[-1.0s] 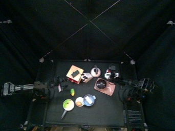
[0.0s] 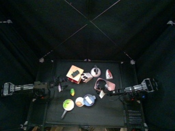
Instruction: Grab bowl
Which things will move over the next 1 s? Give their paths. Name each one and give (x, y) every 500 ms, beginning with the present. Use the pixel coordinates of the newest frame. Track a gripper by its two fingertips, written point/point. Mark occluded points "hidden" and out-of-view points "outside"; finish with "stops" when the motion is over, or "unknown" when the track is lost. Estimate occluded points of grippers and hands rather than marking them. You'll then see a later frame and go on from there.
robot's right gripper: (95, 91)/(97, 87) (91, 98)/(93, 94) (90, 98)/(92, 94)

